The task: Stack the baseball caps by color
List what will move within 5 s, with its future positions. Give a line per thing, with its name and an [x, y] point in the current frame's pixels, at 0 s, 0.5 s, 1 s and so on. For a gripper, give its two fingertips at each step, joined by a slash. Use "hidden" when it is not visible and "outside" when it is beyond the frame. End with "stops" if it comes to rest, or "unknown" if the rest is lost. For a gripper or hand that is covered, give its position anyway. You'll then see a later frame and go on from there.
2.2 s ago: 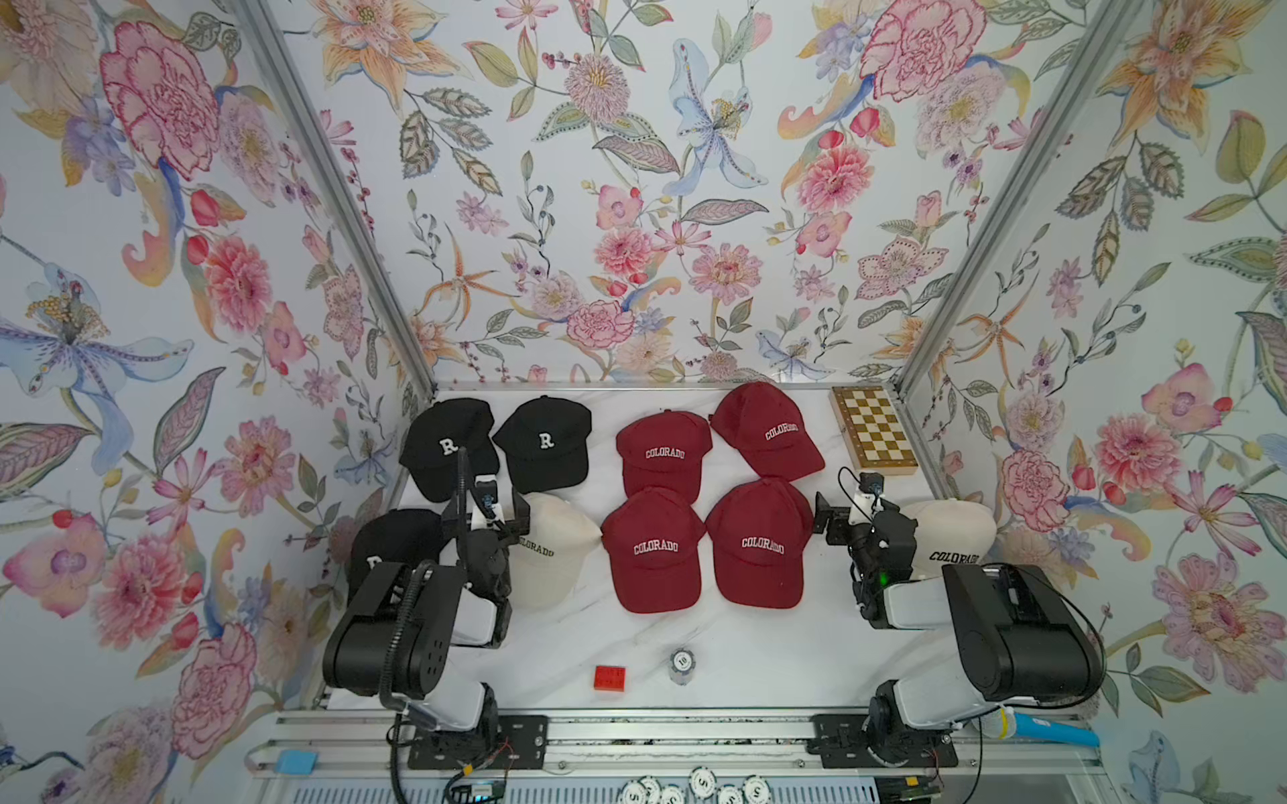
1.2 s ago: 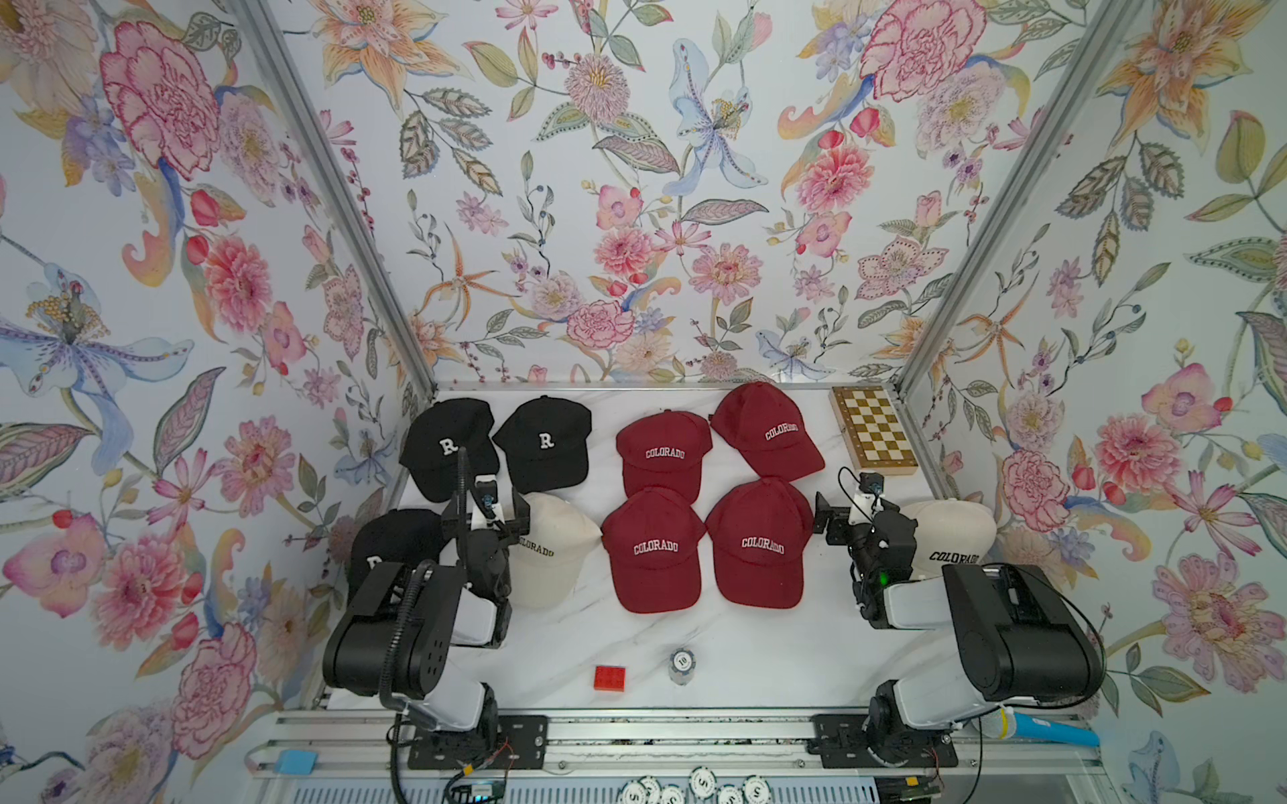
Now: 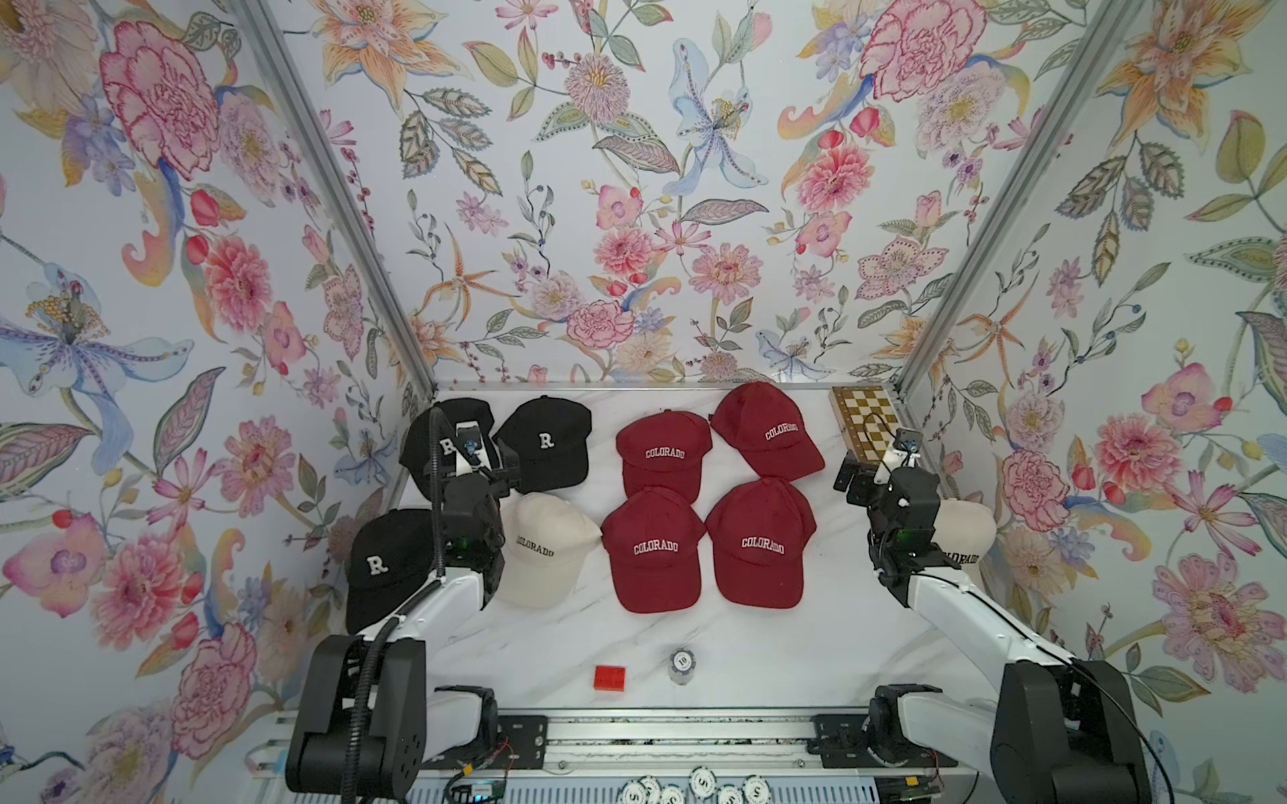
red Colorado cap: [760, 541] [760, 541] [760, 541] [760, 541] [760, 541] [758, 541] [754, 541] [756, 542] [754, 522] [742, 486] [722, 449]
robot's left gripper: [443, 451]/[499, 443] [473, 451]/[529, 443] [563, 459]/[616, 466] [595, 459]/[649, 474] [601, 465]/[653, 482] [595, 465]/[649, 481] [591, 465]/[645, 480] stops
robot's right gripper: [849, 453]/[904, 464] [812, 466]/[866, 471] [778, 479]/[831, 485] [761, 495]/[797, 499] [752, 503]/[780, 506] [749, 509]/[770, 511] [756, 512]/[761, 512] [758, 514]/[759, 514] [757, 494]/[758, 494] [749, 455]/[751, 455] [729, 424]/[730, 425]

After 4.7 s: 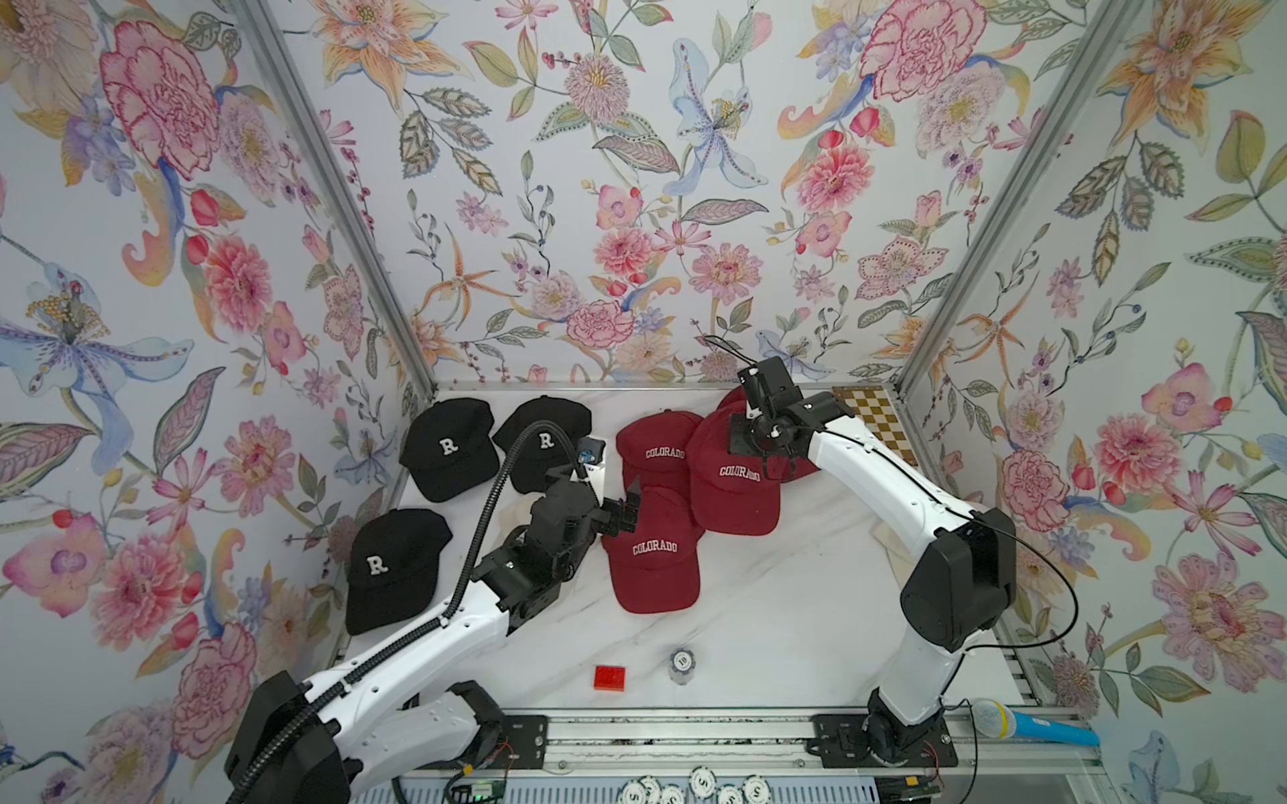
red Colorado cap: [736, 470] [712, 434] [692, 432] [688, 471] [672, 515] [662, 537] [664, 533] [667, 562] [670, 591] [662, 575] [662, 569]
robot's left gripper: [584, 467]/[639, 480] [581, 467]/[636, 481] [569, 464]/[626, 478] [546, 488]/[604, 497] [525, 509]/[583, 514] [515, 513]/[574, 520] stops
robot's right gripper: [741, 440]/[742, 440] [718, 408]/[719, 408] [697, 405]/[698, 405] [691, 441]/[693, 440] [671, 483]/[673, 482] [657, 503]/[659, 503] [665, 496]/[666, 496] [671, 537]/[673, 536] [668, 553]/[670, 553] [661, 539]/[662, 539] [660, 536]/[661, 535]

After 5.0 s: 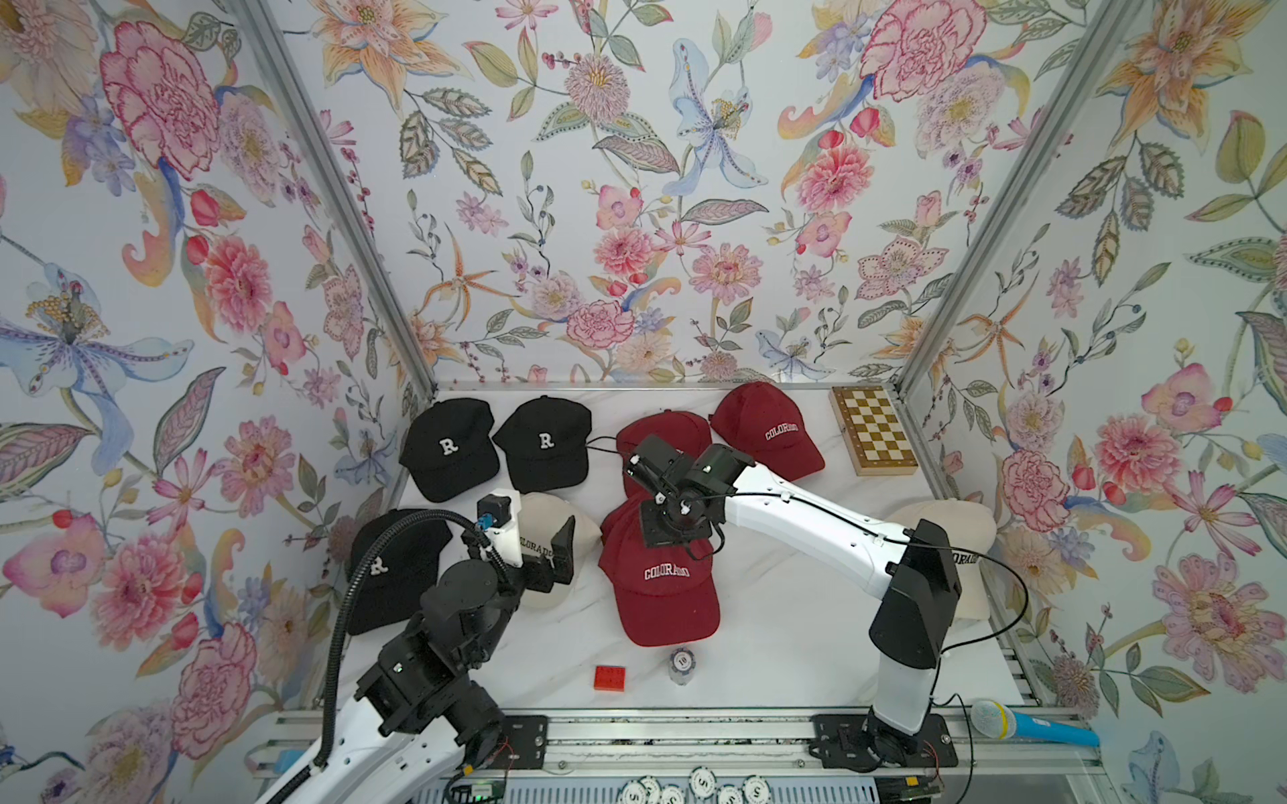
red Colorado cap: [662, 569] [660, 560] [665, 557] [677, 562] [690, 567] [718, 565] [720, 561] [720, 561] [720, 561] [728, 555] [746, 553]
red Colorado cap: [654, 549] [654, 547] [659, 548] [671, 553] [684, 557] [712, 555] [716, 547] [716, 547] [716, 547] [724, 543] [742, 539]
robot's left gripper: [515, 511]/[574, 520] [520, 508]/[579, 519] [521, 507]/[579, 517] [524, 507]/[583, 518] [532, 503]/[590, 515] [546, 496]/[603, 508] [551, 489]/[608, 503] stops
robot's right gripper: [660, 536]/[661, 535] [657, 525]/[658, 525] [658, 517]/[660, 516] [665, 524]/[667, 524] [692, 535]/[693, 534] [721, 536]/[723, 536] [722, 518]/[749, 518] [713, 505]/[742, 506] [706, 522]/[731, 521] [714, 521]/[738, 521] [732, 517]/[759, 517]

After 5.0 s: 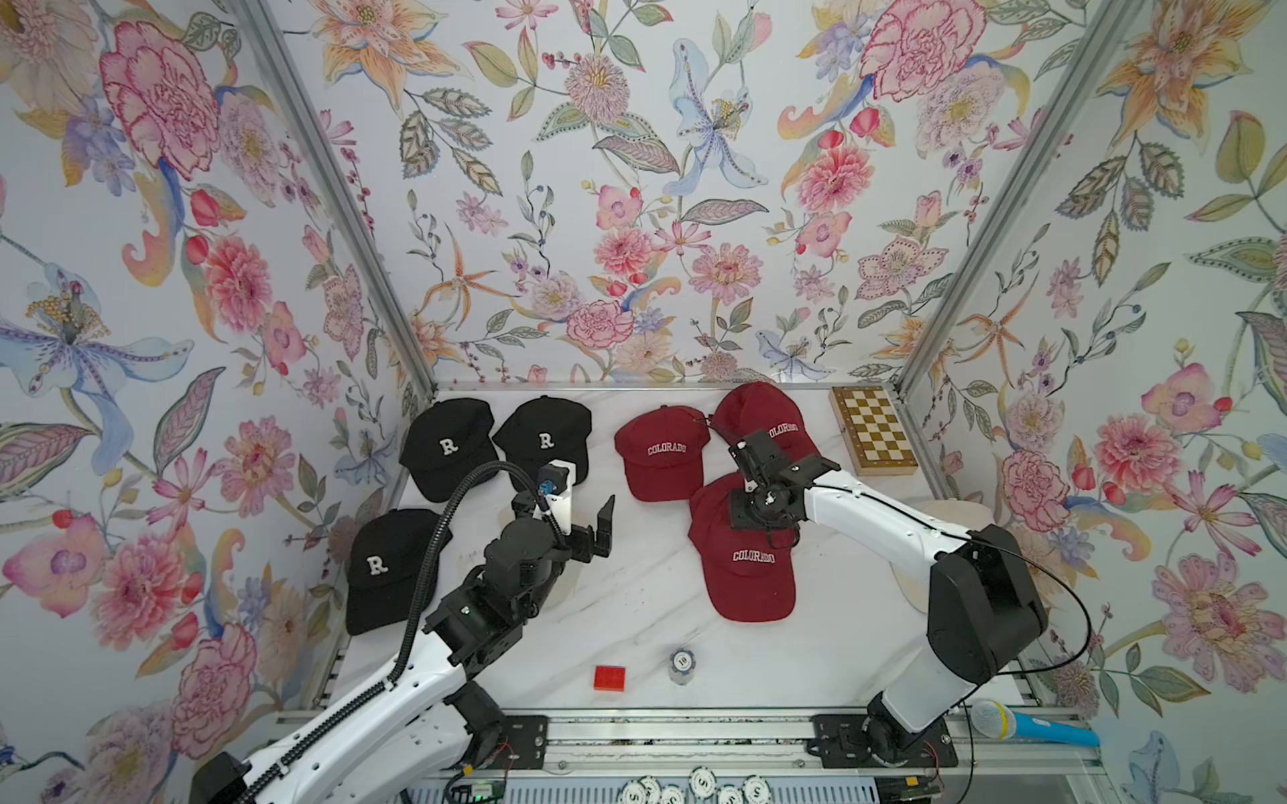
red Colorado cap: [766, 430] [766, 430] [766, 430] [766, 430] [766, 430] [766, 430] [766, 430] [764, 429] [768, 423] [776, 421] [787, 463]
robot's left gripper: [558, 485]/[614, 499] [567, 479]/[622, 494] [606, 441]/[661, 459] [650, 411]/[703, 426] [662, 409]/[712, 428] [661, 409]/[711, 429] [655, 412]/[706, 430] [652, 412]/[703, 429] [650, 411]/[701, 429] [649, 407]/[701, 425] [644, 398]/[698, 417]
robot's right gripper: [732, 517]/[759, 517] [738, 480]/[774, 481] [768, 439]/[806, 441] [774, 407]/[810, 409] [761, 403]/[791, 401] [755, 398]/[783, 395] [757, 405]/[782, 403] [761, 410]/[773, 410] [768, 409]/[769, 409] [791, 378]/[793, 378] [799, 422]/[800, 422]

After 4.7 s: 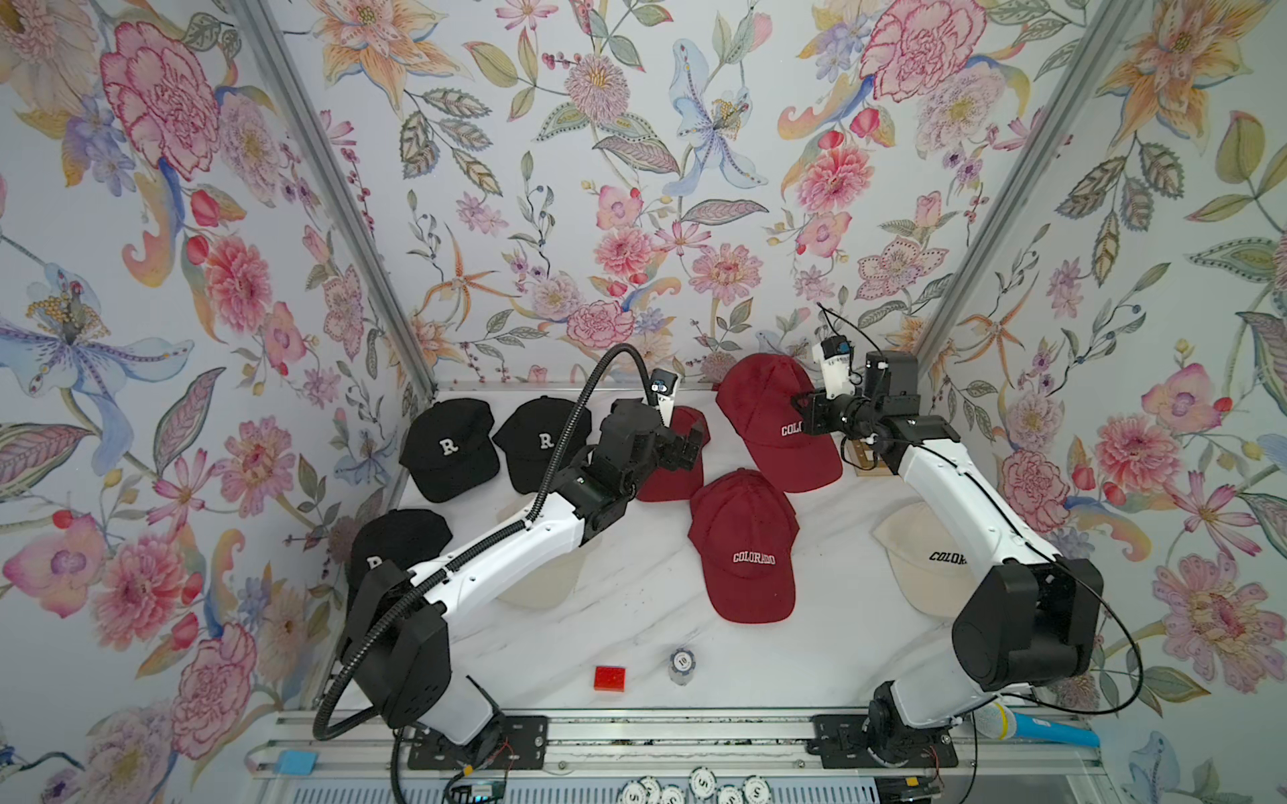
red Colorado cap: [746, 553] [746, 553] [746, 553] [746, 553] [746, 553] [746, 553] [742, 547] [739, 546] [736, 542] [744, 538] [774, 523]
red Colorado cap: [742, 537] [742, 537] [742, 537] [742, 537] [742, 537] [742, 537] [738, 533] [735, 532] [732, 528] [740, 524] [770, 511]
red Colorado cap: [778, 422] [792, 490] [807, 558] [804, 578] [790, 566] [776, 555] [762, 545] [754, 560] [744, 556] [752, 550] [780, 535]
robot's left gripper: [647, 403]/[700, 422] [640, 389]/[695, 408] [621, 425]/[675, 448] [622, 435]/[675, 460] [614, 442]/[667, 465] [609, 445]/[663, 468] [604, 446]/[658, 468] [602, 450]/[656, 472] stops
robot's right gripper: [791, 399]/[792, 399] [805, 444]/[807, 443] [817, 531]/[818, 531] [812, 552]/[814, 552] [787, 537]/[789, 537] [769, 527]/[771, 527] [754, 518]/[756, 518] [750, 534]/[752, 534] [745, 536]/[748, 536] [749, 533]/[753, 534] [782, 518]/[789, 519]

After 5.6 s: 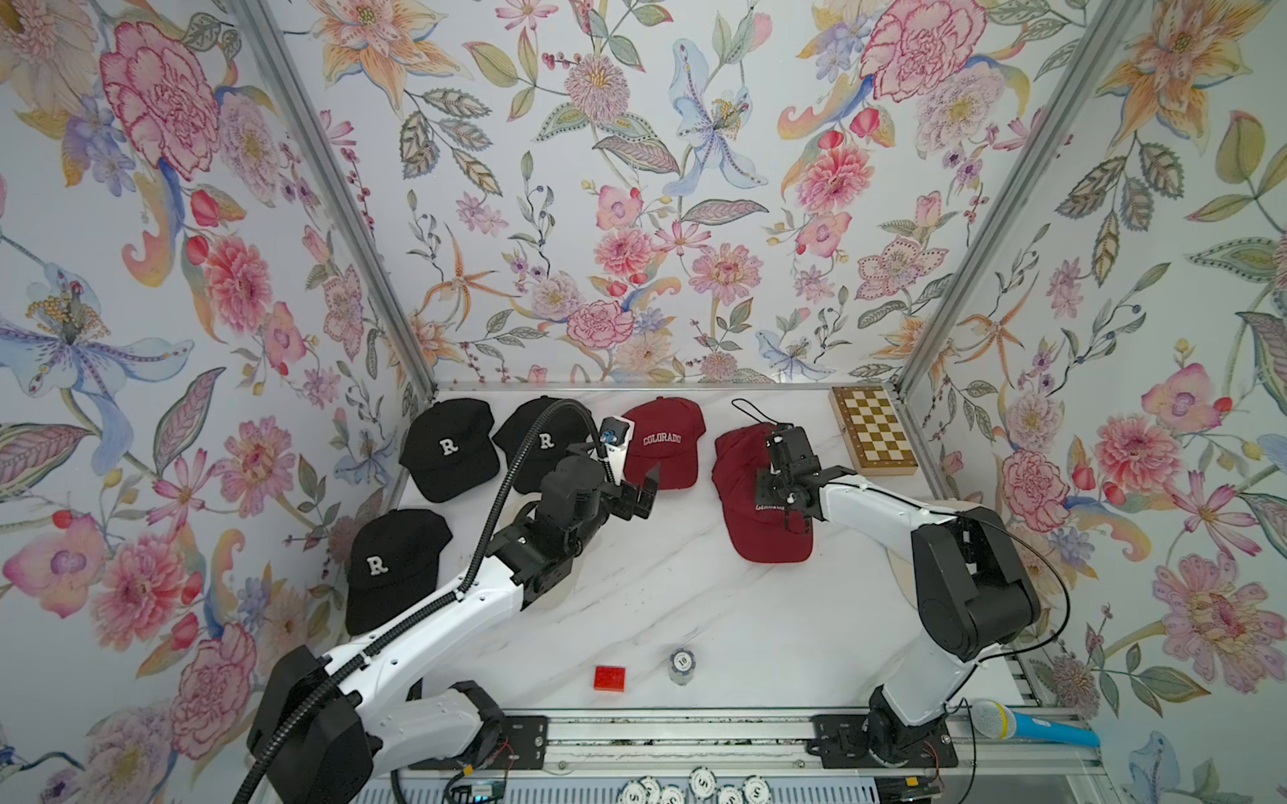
robot's left gripper: [604, 445]/[657, 466] [605, 438]/[659, 457] [604, 437]/[658, 455] [587, 443]/[643, 461] [569, 457]/[626, 477] [593, 440]/[648, 458] [609, 424]/[664, 440] [598, 418]/[654, 436] [587, 423]/[644, 439] stops
robot's right gripper: [765, 486]/[776, 487] [758, 475]/[782, 476] [755, 473]/[802, 475] [755, 452]/[805, 455] [759, 436]/[801, 441] [771, 431]/[789, 434] [769, 431]/[790, 435] [763, 418]/[790, 424] [758, 410]/[783, 414] [755, 423]/[780, 427] [751, 408]/[795, 415]

